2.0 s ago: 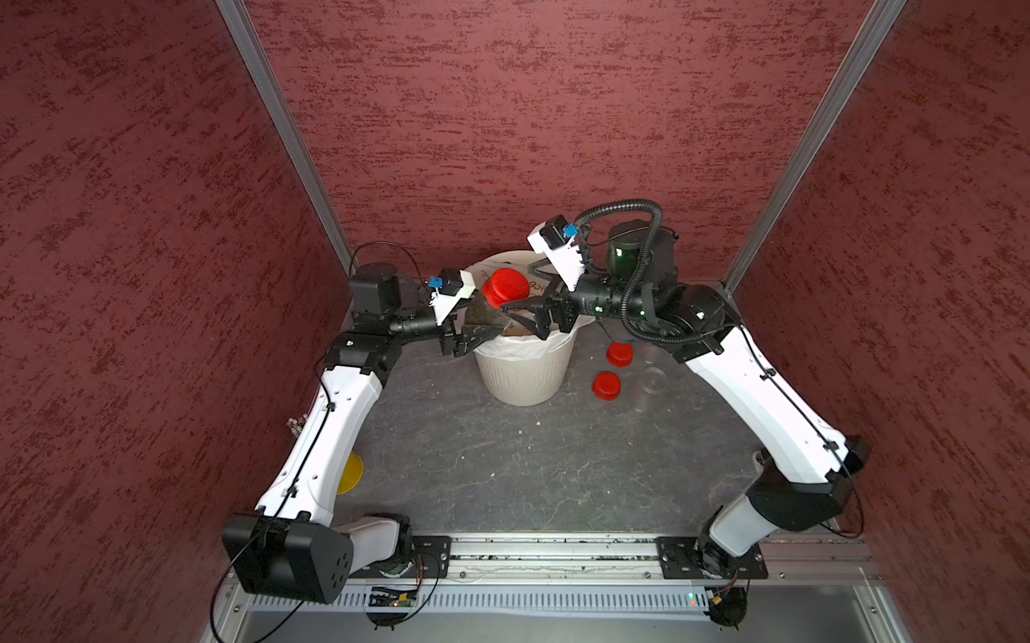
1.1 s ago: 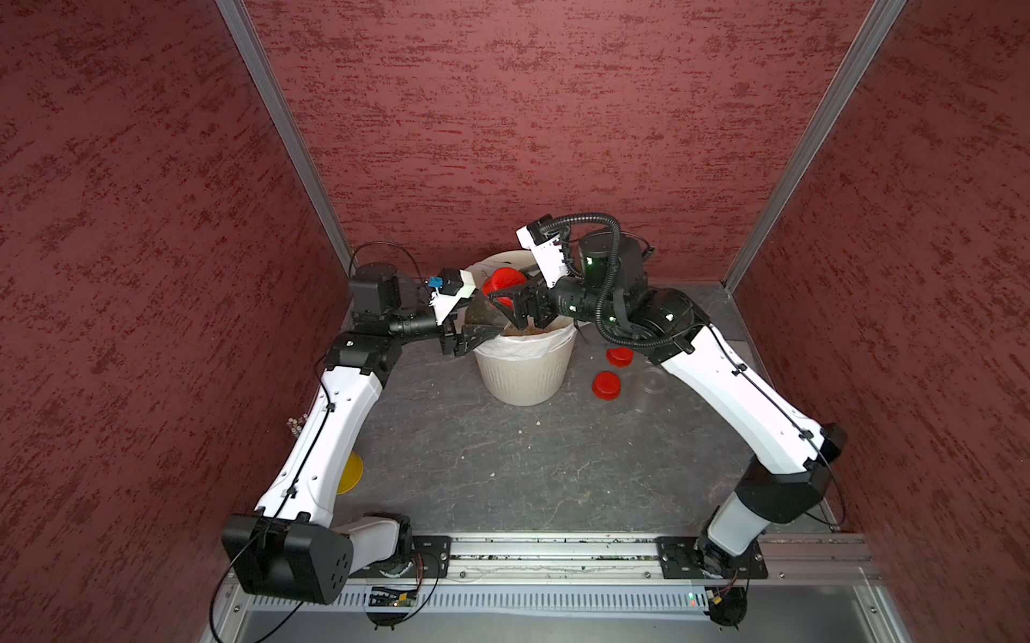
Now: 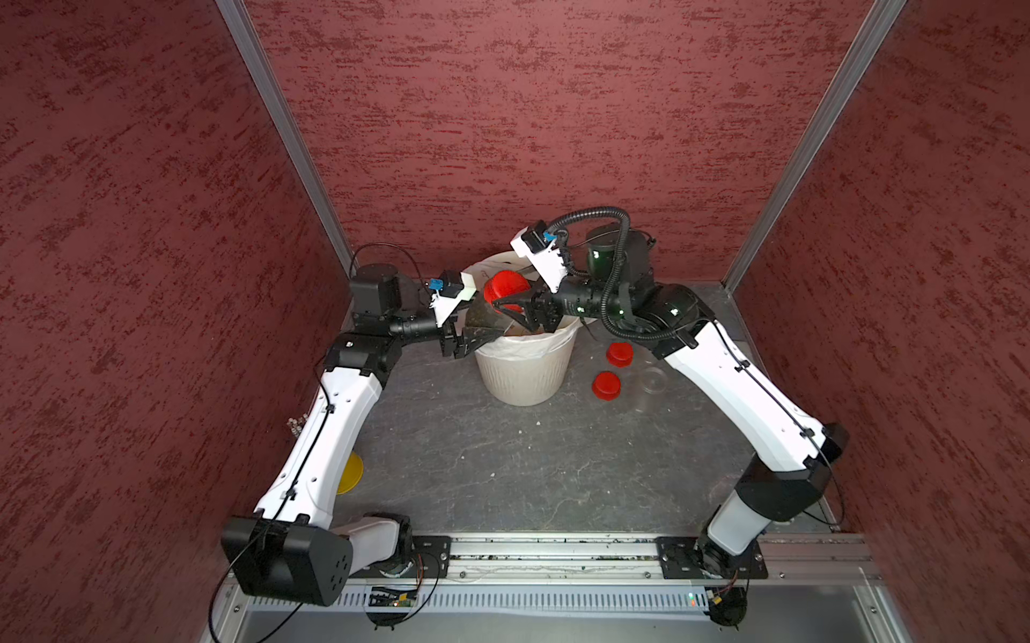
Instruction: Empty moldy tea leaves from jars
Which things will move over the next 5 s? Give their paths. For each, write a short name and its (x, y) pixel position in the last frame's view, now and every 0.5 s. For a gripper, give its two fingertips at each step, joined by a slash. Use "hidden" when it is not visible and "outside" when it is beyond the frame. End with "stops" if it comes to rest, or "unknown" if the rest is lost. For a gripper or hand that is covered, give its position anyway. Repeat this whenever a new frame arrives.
robot's right gripper: (496, 301)/(514, 277) (506, 322)/(512, 287) (512, 327)/(513, 291) (506, 331)/(511, 281) (499, 299)/(526, 264) (487, 303)/(525, 279) (487, 302)/(523, 283) (488, 303)/(522, 286) (490, 303)/(517, 289) (499, 311)/(519, 287) (513, 319)/(523, 284)

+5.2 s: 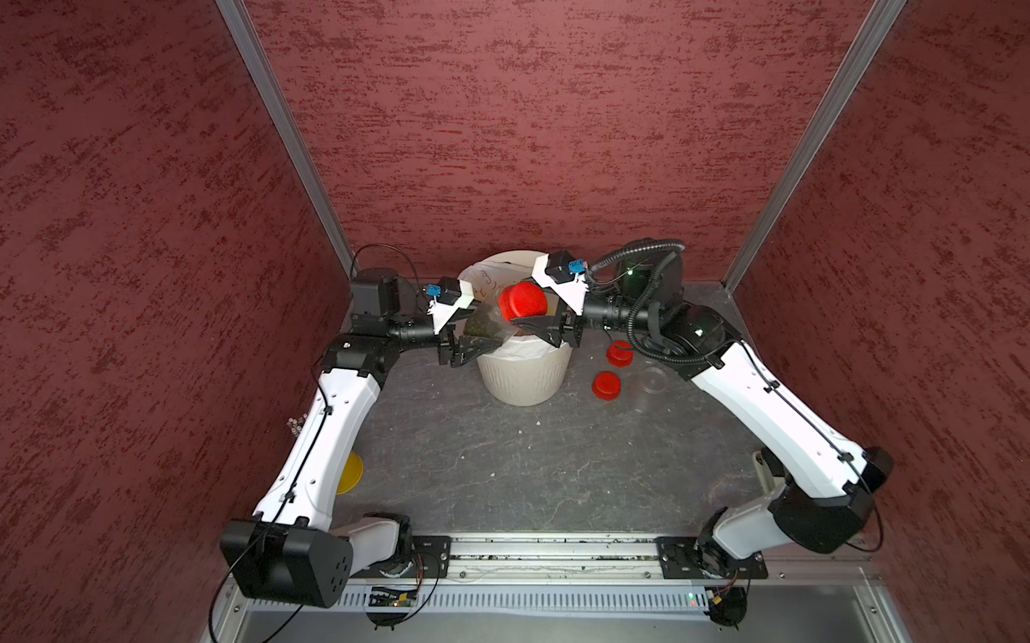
clear plastic jar: (491, 317) (489, 312) (488, 306) (488, 305) (488, 305) (488, 305) (488, 305) (488, 300) (488, 293) stops
red jar lid: (521, 302) (543, 339) (564, 375) (582, 402) (587, 411) hidden hidden hidden hidden (583, 423) (583, 423)
robot's left gripper: (493, 309)/(500, 341) (486, 302)/(494, 335) (483, 298)/(493, 332) (482, 296)/(493, 329) (482, 297)/(493, 330) (481, 296)/(493, 329) (481, 296)/(493, 329) (480, 296)/(492, 328) (470, 286)/(487, 317) (467, 273)/(483, 305) (479, 271)/(484, 305)
robot's right gripper: (513, 319)/(523, 284) (533, 330)/(547, 300) (550, 382)/(568, 361) (570, 409)/(592, 398) (574, 412)/(598, 406) (570, 416)/(593, 410) (570, 420)/(594, 415) (568, 421)/(596, 416) (567, 407)/(601, 402) (584, 363)/(621, 360) (620, 323)/(658, 328)

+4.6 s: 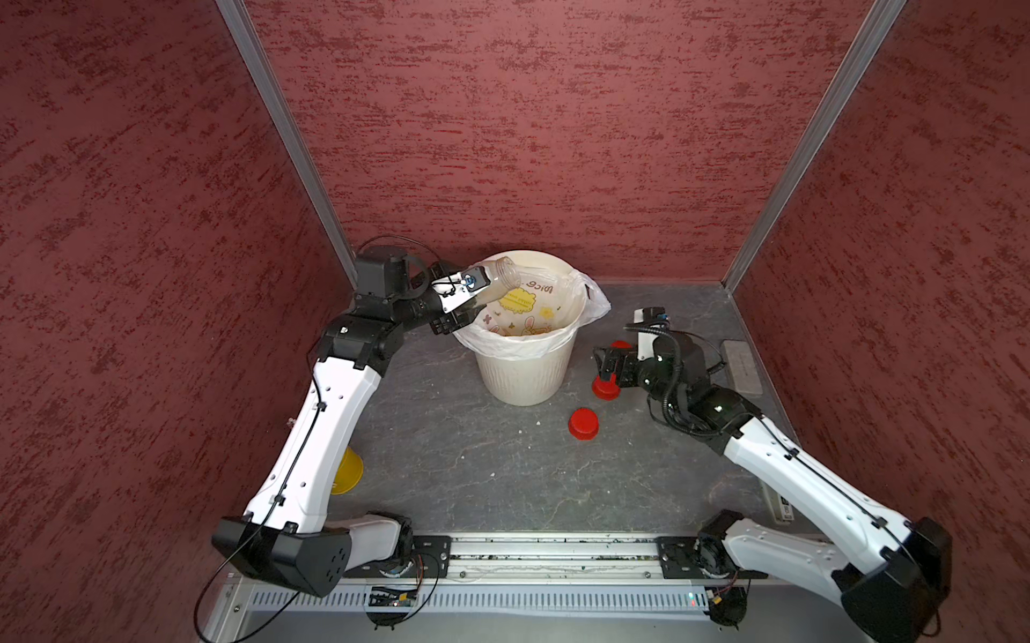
clear plastic jar: (488, 285) (496, 291) (505, 297) (512, 303) (512, 305) (511, 309) (509, 312) hidden hidden hidden hidden
robot's left gripper: (468, 271)/(483, 304) (478, 271)/(481, 305) (485, 262)/(479, 294) (494, 263)/(484, 293) (496, 261)/(485, 291) (494, 267)/(483, 298) stops
robot's right gripper: (593, 351)/(631, 350) (622, 317)/(660, 322) (626, 309)/(663, 314) (624, 306)/(659, 310) (621, 306)/(655, 309) (619, 305)/(653, 308) (616, 298)/(649, 300) (614, 298)/(646, 299) stops

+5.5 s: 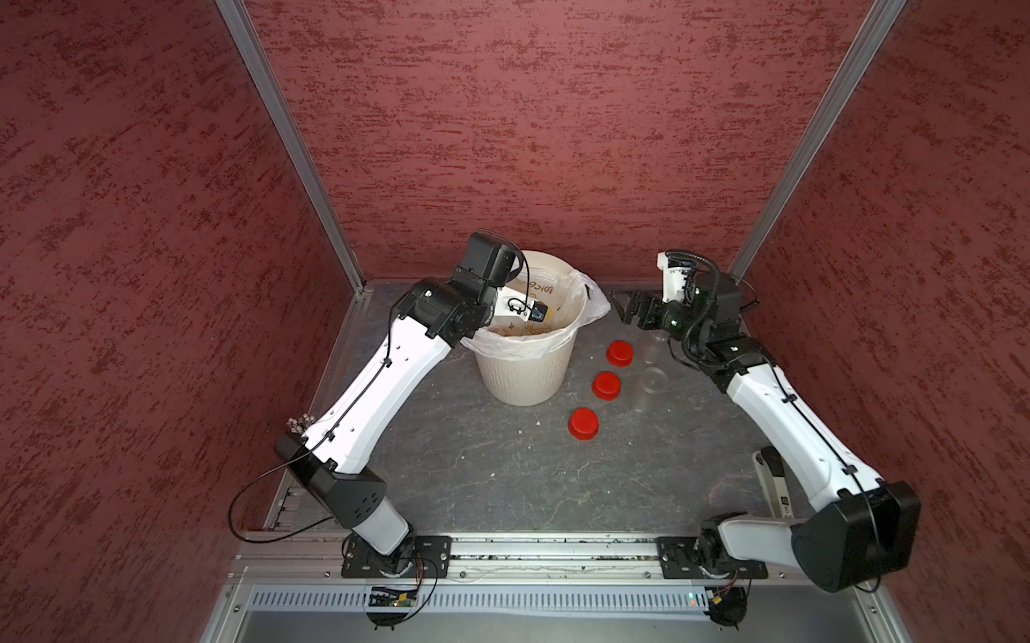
robot's left gripper: (491, 266)/(479, 298) (491, 263)/(480, 295) (491, 270)/(479, 302) (487, 266)/(480, 299) (487, 264)/(496, 297) stops
robot's right gripper: (611, 292)/(642, 293) (612, 292)/(643, 293) (612, 284)/(644, 285) (606, 278)/(635, 275) (573, 287)/(592, 277) (547, 288)/(564, 279) (539, 287)/(554, 277) (530, 285)/(543, 276) (526, 283)/(534, 276) (523, 284)/(529, 279) (524, 282)/(527, 280)

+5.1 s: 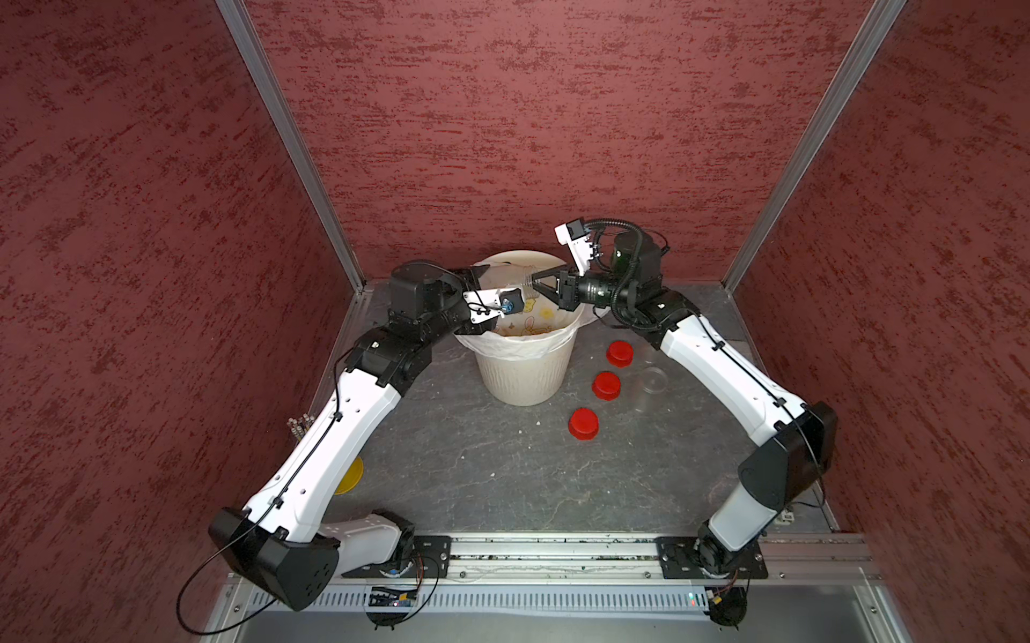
clear plastic jar: (507, 281) (507, 281) (507, 280) (514, 276) (525, 294) (525, 350) (526, 401) (538, 415) (544, 427) stops
robot's left gripper: (490, 267)/(500, 301) (490, 267)/(499, 302) (488, 256)/(502, 300) (473, 262)/(492, 307) (431, 270)/(466, 308) (397, 267)/(444, 294) (390, 277)/(440, 300) (386, 282)/(437, 302) stops
robot's right gripper: (524, 282)/(527, 280) (525, 280)/(526, 279) (519, 283)/(520, 283) (530, 277)/(531, 277) (562, 270)/(564, 269) (550, 331)/(552, 330) (542, 388)/(543, 386) (552, 407)/(554, 406) (555, 422)/(556, 421) stops

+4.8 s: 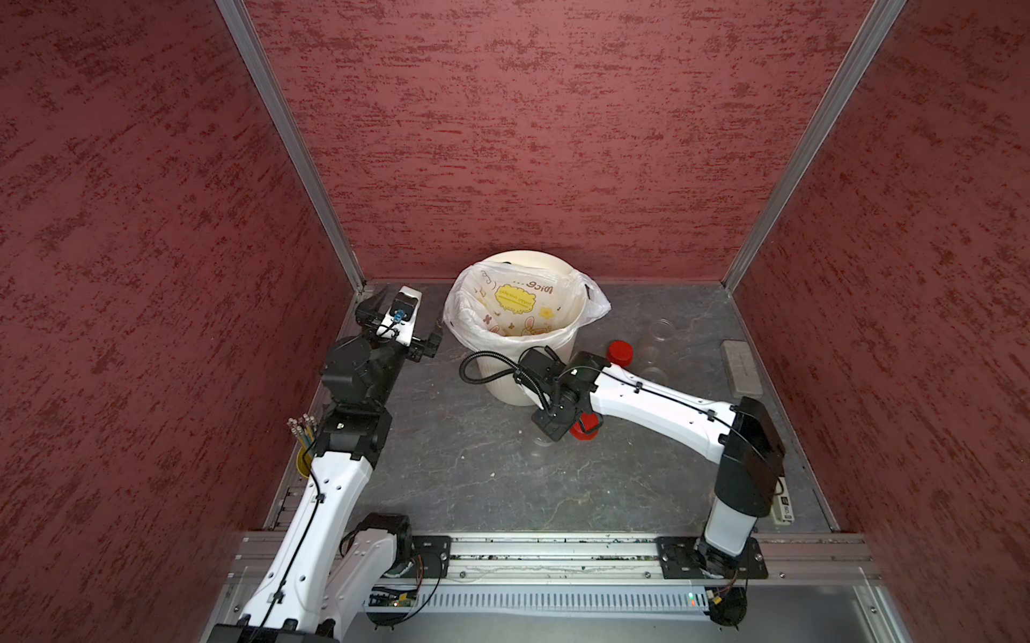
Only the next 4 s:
robot's left gripper: (389, 288)/(439, 308) (390, 289)/(439, 309) (391, 290)/(440, 310) (391, 290)/(440, 310) (381, 290)/(432, 307) (364, 306)/(414, 312) (371, 340)/(414, 337) (385, 351)/(425, 349) (407, 363)/(445, 363)
robot's right gripper: (553, 424)/(554, 422) (551, 426)/(555, 422) (545, 432)/(559, 417) (539, 415)/(565, 391) (571, 338)/(614, 320) (651, 314)/(695, 314) (672, 360)/(711, 366) stops

